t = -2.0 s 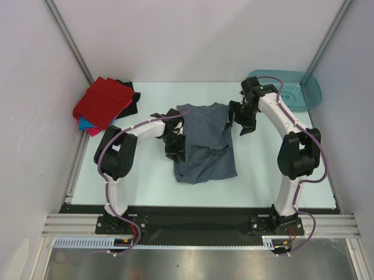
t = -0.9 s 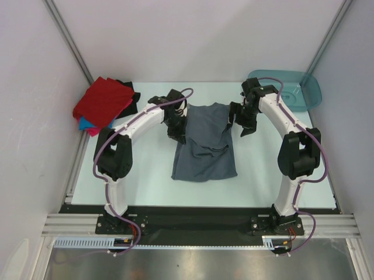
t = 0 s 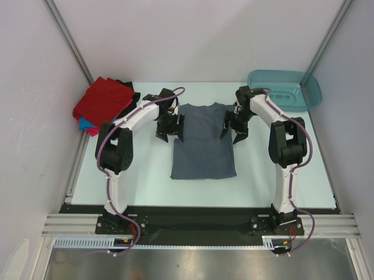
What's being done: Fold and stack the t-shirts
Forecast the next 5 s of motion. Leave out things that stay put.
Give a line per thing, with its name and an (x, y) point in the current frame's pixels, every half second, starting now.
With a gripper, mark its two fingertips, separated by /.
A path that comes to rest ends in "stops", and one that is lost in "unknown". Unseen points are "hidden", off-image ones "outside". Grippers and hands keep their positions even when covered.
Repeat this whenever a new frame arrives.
robot's left gripper: (168, 141)/(182, 141) (168, 137)/(182, 136) (168, 135)/(182, 135) (168, 135)/(183, 135) (167, 139)/(182, 138) (168, 139)/(182, 138) (168, 139)/(183, 138) (168, 140)/(182, 140) (167, 141)/(182, 140) (164, 151)/(179, 151) (170, 170)/(183, 167)
robot's right gripper: (221, 138)/(234, 143) (221, 139)/(230, 142) (224, 141)/(226, 142) (227, 139)/(227, 139) (227, 141)/(233, 142) (227, 141)/(230, 142) (230, 142)/(230, 142) (235, 141)/(235, 141) (230, 146)/(244, 148) (230, 144)/(249, 148) (224, 163)/(242, 172)

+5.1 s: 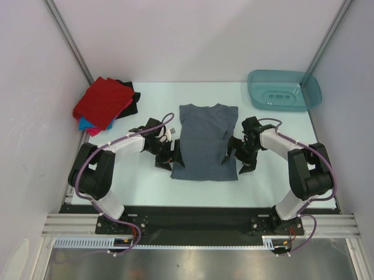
gray-blue t-shirt: (206, 143) (206, 143) (206, 143) (206, 143) (206, 143) (206, 136) (206, 130) (206, 126) (207, 124) (209, 119) (208, 117)
robot's left gripper: (172, 169)/(184, 166) (173, 175)/(185, 171) (175, 175)/(186, 172) (178, 176)/(178, 176) (177, 174)/(177, 174) (178, 161)/(178, 161) (184, 134)/(184, 134) (182, 111)/(182, 111) (185, 108)/(187, 107) (183, 98)/(183, 98) (168, 106)/(176, 96)
robot's right gripper: (222, 163)/(239, 172) (223, 170)/(238, 180) (224, 170)/(236, 178) (229, 175)/(231, 176) (231, 171)/(231, 171) (229, 151)/(229, 151) (229, 134)/(229, 134) (228, 113)/(228, 113) (231, 113)/(231, 113) (230, 105)/(231, 106) (233, 88)/(242, 96)

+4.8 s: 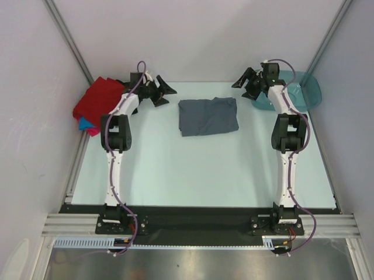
gray-blue t-shirt: (208, 117) (208, 117) (208, 117) (208, 117) (208, 117) (210, 124) (217, 141) (224, 152) stops
robot's left gripper: (170, 102)/(177, 93) (170, 106)/(180, 97) (175, 126)/(186, 117) (177, 125)/(188, 117) (188, 132)/(194, 127) (185, 143)/(185, 142) (179, 141)/(181, 140) (188, 135)/(191, 134) (199, 132)/(212, 129) (193, 125)/(208, 125) (202, 131)/(217, 131)
robot's right gripper: (232, 87)/(242, 95) (226, 106)/(238, 112) (229, 120)/(242, 125) (225, 122)/(234, 127) (227, 128)/(231, 130) (229, 139)/(230, 140) (235, 159)/(236, 159) (240, 153)/(258, 160) (243, 131)/(261, 138) stops

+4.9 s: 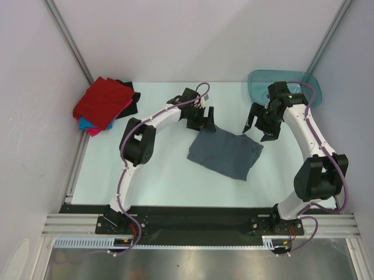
gray-blue t-shirt: (224, 152) (224, 152) (216, 151) (208, 151) (207, 150) (207, 150) (207, 150) (207, 150) (210, 149) stops
robot's left gripper: (201, 131)/(215, 131) (208, 135)/(208, 135) (196, 138)/(196, 138) (177, 140)/(192, 136) (179, 117)/(195, 114) (178, 119)/(194, 115) (178, 120)/(194, 116) (178, 121)/(194, 117) (180, 121)/(196, 117) (193, 131)/(207, 128) (198, 129)/(210, 125)
robot's right gripper: (244, 132)/(261, 140) (243, 132)/(259, 140) (241, 135)/(257, 143) (238, 138)/(252, 146) (230, 130)/(239, 135) (228, 131)/(235, 135) (231, 131)/(232, 132) (236, 134)/(236, 134) (244, 134)/(244, 134) (245, 137)/(245, 137) (247, 138)/(247, 138)

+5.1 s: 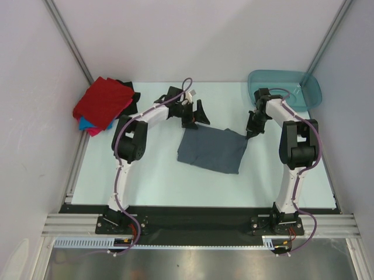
robot's left gripper: (197, 128)/(209, 123) (191, 124)/(202, 120) (180, 123)/(193, 119) (171, 151)/(187, 149) (176, 163)/(189, 163) (175, 159)/(189, 160) (179, 156)/(188, 156) (182, 156)/(186, 156) (184, 156)/(184, 156) stops
robot's right gripper: (248, 138)/(248, 138) (252, 136)/(265, 140) (244, 135)/(260, 142) (232, 152)/(247, 158) (232, 157)/(247, 163) (232, 164)/(247, 170) (233, 166)/(245, 171) (234, 169)/(239, 171) (236, 170)/(237, 170) (240, 170)/(240, 170) (245, 167)/(246, 167)

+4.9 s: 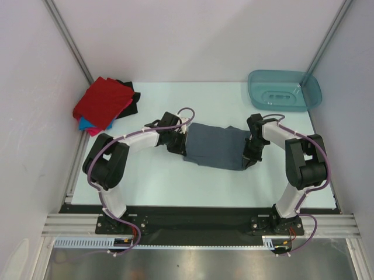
robot's left gripper: (185, 154)/(185, 154) (178, 154)/(187, 156) (181, 156)/(190, 157) (187, 160)/(193, 160) (189, 163)/(189, 163) (188, 160)/(188, 160) (187, 160)/(187, 160) (178, 155)/(189, 158) (180, 159)/(190, 161) (186, 164)/(191, 164) (188, 160)/(189, 160)
robot's right gripper: (245, 167)/(245, 167) (245, 164)/(253, 166) (244, 163)/(255, 166) (244, 161)/(255, 164) (244, 160)/(254, 163) (250, 162)/(250, 162) (253, 163)/(253, 163) (251, 158)/(263, 161) (247, 161)/(259, 165) (244, 161)/(256, 165) (244, 161)/(256, 165)

